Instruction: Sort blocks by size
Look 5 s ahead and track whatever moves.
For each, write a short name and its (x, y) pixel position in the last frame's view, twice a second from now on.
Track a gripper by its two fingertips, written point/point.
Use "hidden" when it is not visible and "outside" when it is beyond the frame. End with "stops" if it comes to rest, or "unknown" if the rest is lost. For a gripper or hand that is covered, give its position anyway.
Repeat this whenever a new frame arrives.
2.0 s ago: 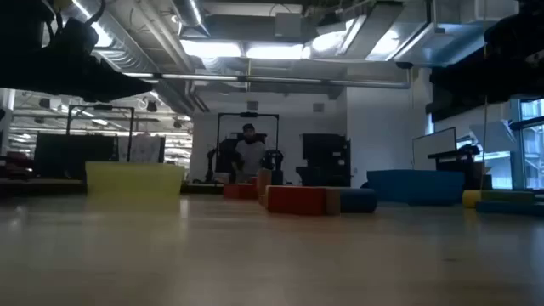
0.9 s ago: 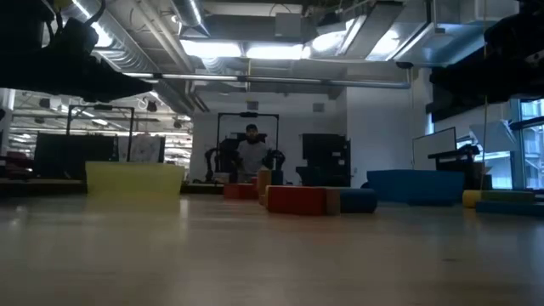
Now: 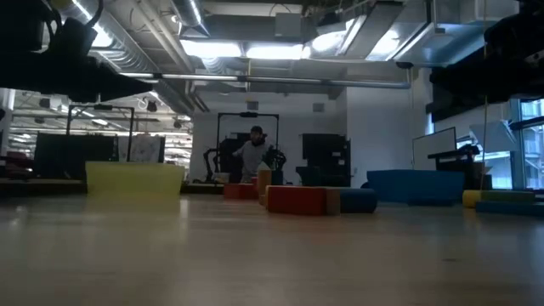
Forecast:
blue block: (309, 179) (309, 179) (309, 179) (309, 179) (309, 179) (309, 179) (309, 179) (309, 179) (309, 179) (302, 165) (283, 128)
robot's left gripper: (152, 91)/(152, 91) (152, 84)/(152, 84) (150, 53)/(150, 53) (183, 56)/(183, 56) (235, 67)/(235, 67) (276, 76)/(279, 68) (309, 120)/(324, 114) (304, 151)/(323, 148) (304, 170)/(321, 170) (308, 172)/(316, 174) (295, 118)/(301, 118)

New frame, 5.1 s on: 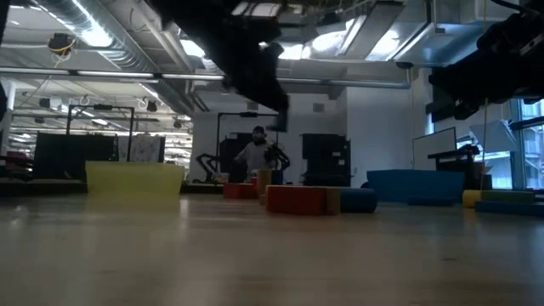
blue block: (278, 118) (204, 114) (159, 144) (132, 182) (129, 187) stops
green block: hidden hidden hidden hidden hidden hidden hidden hidden (287, 153) (219, 119) (174, 127)
robot's left gripper: (277, 105)/(283, 105) (207, 103)/(212, 107) (160, 138)/(166, 143) (155, 143)/(165, 149) (239, 112)/(247, 107) (279, 158)/(291, 155) (278, 186)/(290, 187) (278, 196)/(286, 198) (277, 162)/(282, 162) (211, 102)/(216, 103) (146, 134)/(152, 138)

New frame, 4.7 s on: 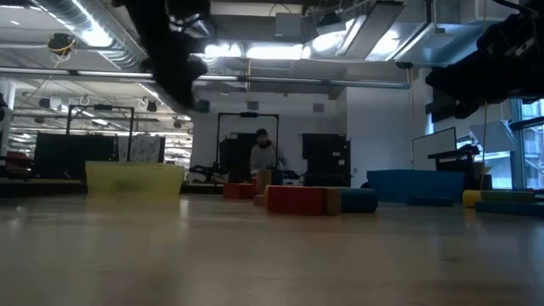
green block: (193, 105) (164, 138) (140, 167) (132, 179) (128, 187) stops
robot's left gripper: (182, 106)/(188, 108) (139, 147)/(146, 151) (133, 158)/(143, 162) (162, 126)/(173, 127) (226, 76)/(233, 68) (253, 96)/(260, 89) (268, 137)/(278, 134) (269, 154)/(277, 153) (260, 151)/(270, 151) (244, 146)/(256, 147) (228, 172)/(240, 171)
robot's right gripper: (429, 82)/(427, 85) (429, 82)/(427, 85) (428, 82)/(426, 85) (428, 82)/(426, 85) (428, 81)/(426, 84) (428, 81)/(426, 84) (428, 82)/(425, 85) (425, 87)/(423, 90) (423, 95)/(421, 98) stops

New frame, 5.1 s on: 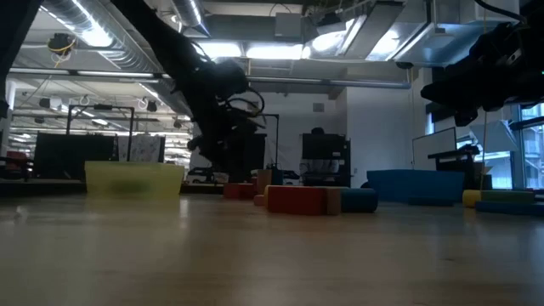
red rectangular block: (240, 191) (230, 191) (221, 191) (219, 191) (216, 186) (213, 158) (205, 140) (183, 164) (160, 188) stops
robot's left gripper: (230, 171)/(243, 170) (226, 181)/(240, 180) (222, 195)/(236, 195) (205, 192)/(216, 193) (205, 198)/(211, 200) (209, 181)/(214, 182) (185, 137)/(191, 139) (148, 153)/(155, 155) (148, 152)/(159, 155) (212, 130)/(222, 129) (244, 171)/(246, 176)

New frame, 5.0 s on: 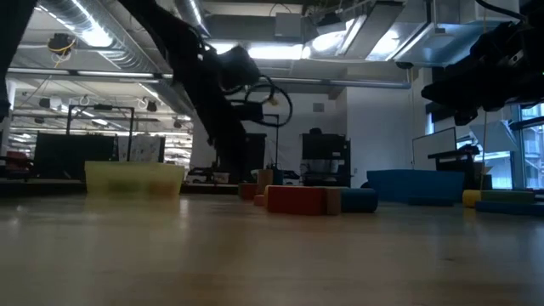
red block: (248, 191) (248, 191) (248, 189) (235, 158) (202, 128) (165, 139) (151, 163) (151, 179) stops
dark green block: hidden hidden (249, 190) (249, 190) (249, 190) (249, 190) (249, 190) (249, 190) (249, 190) (249, 190) (237, 191)
robot's left gripper: (244, 171)/(246, 176) (250, 191)/(251, 194) (254, 192)/(254, 192) (238, 155)/(239, 155) (204, 123)/(204, 123) (163, 140)/(165, 140) (157, 149)/(162, 150) (195, 124)/(204, 120) (237, 153)/(246, 151) (241, 180)/(250, 180) (219, 195)/(227, 196)

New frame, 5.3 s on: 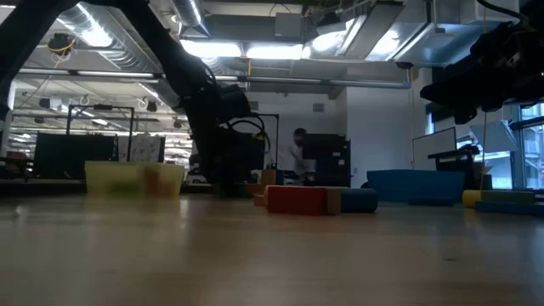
dark green block: (230, 191) (225, 175) (207, 139) (177, 132) (166, 159) (164, 179) stops
robot's left gripper: (223, 193)/(230, 195) (222, 190)/(226, 191) (205, 132)/(209, 133) (164, 138)/(170, 139) (157, 154)/(166, 156) (198, 138)/(208, 136) (232, 153)/(236, 153) (248, 170)/(246, 175) (249, 187)/(246, 191) (249, 192)/(248, 193) (238, 169)/(237, 170)

